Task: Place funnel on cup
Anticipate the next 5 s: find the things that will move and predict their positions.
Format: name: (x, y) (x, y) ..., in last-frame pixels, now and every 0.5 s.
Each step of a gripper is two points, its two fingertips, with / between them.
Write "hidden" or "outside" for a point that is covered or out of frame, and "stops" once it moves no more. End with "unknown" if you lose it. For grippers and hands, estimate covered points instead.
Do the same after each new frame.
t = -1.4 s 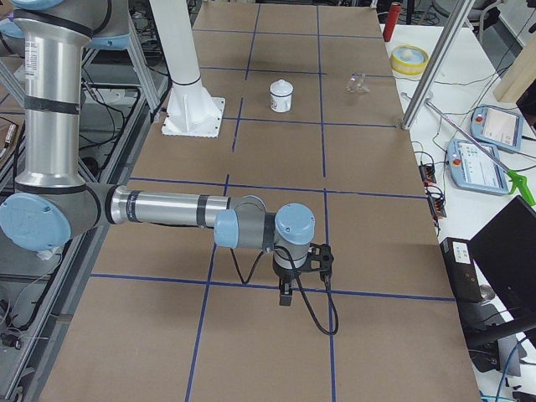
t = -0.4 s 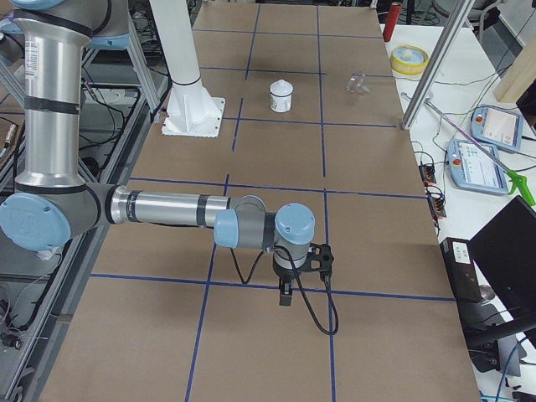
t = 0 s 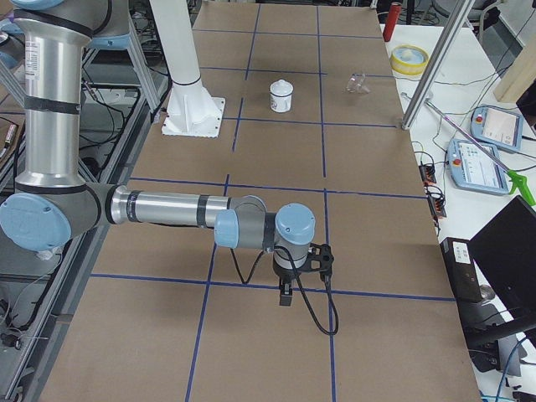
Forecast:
white cup lid: (281, 86) (281, 86) (281, 86) (281, 86) (281, 86) (281, 86) (281, 86) (283, 80) (285, 69) (287, 60) (288, 66)
robot's left gripper: outside (324, 12)/(321, 16) (305, 51)/(305, 57) (292, 71)/(294, 81) (284, 77)/(287, 88) (281, 79)/(283, 90) (280, 81)/(282, 90) (281, 85)/(281, 89) (282, 75)/(283, 79) (284, 50)/(284, 54) (287, 62)/(287, 66)

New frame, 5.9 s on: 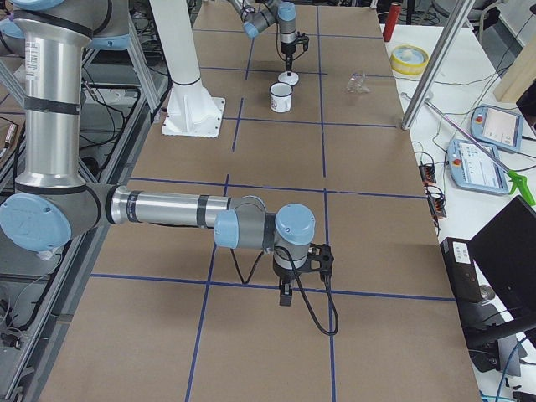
clear funnel: (357, 83) (357, 83) (357, 83) (357, 83) (357, 83) (357, 83) (357, 83) (357, 83) (357, 82) (362, 76) (355, 64)
robot's left gripper: (288, 75)/(287, 79) (287, 73)/(287, 80) (297, 66)/(302, 72) (321, 67)/(334, 63) (340, 79)/(354, 71) (347, 83)/(362, 74) (353, 82)/(364, 75) (360, 79)/(363, 77) (360, 78)/(363, 77) (366, 71)/(366, 71) (359, 57)/(359, 57)

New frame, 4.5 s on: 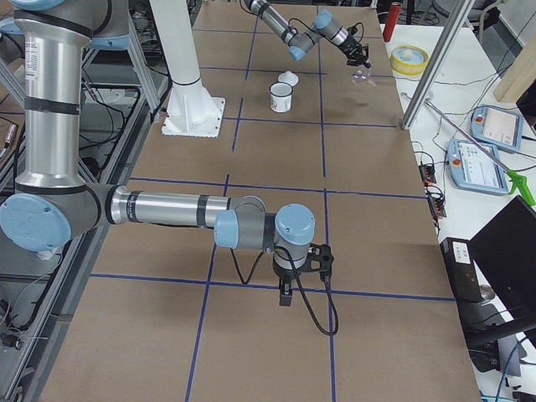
clear funnel: (363, 75) (355, 64) (329, 50) (301, 55) (282, 62) (280, 73) (279, 80) (279, 84) stops
robot's left gripper: (366, 71)/(366, 70) (358, 57)/(359, 57) (329, 42)/(329, 42) (298, 55)/(298, 55) (289, 73)/(289, 74) (286, 85)/(286, 86) (286, 93)/(286, 93) (285, 95)/(285, 96) (284, 96)/(284, 96) (283, 86)/(288, 94) (303, 43)/(305, 52)

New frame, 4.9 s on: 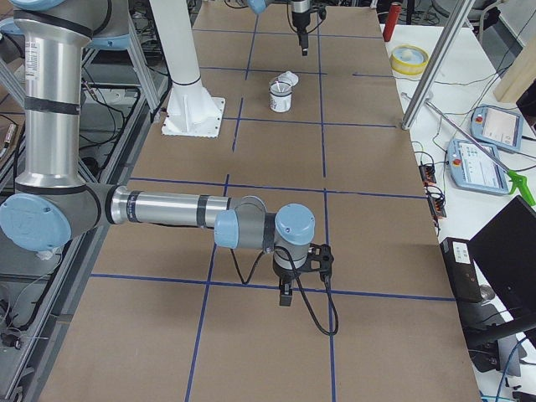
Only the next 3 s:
robot's left gripper: (299, 50)/(302, 60) (318, 5)/(316, 14) outside/(304, 1) outside/(296, 3) outside stops

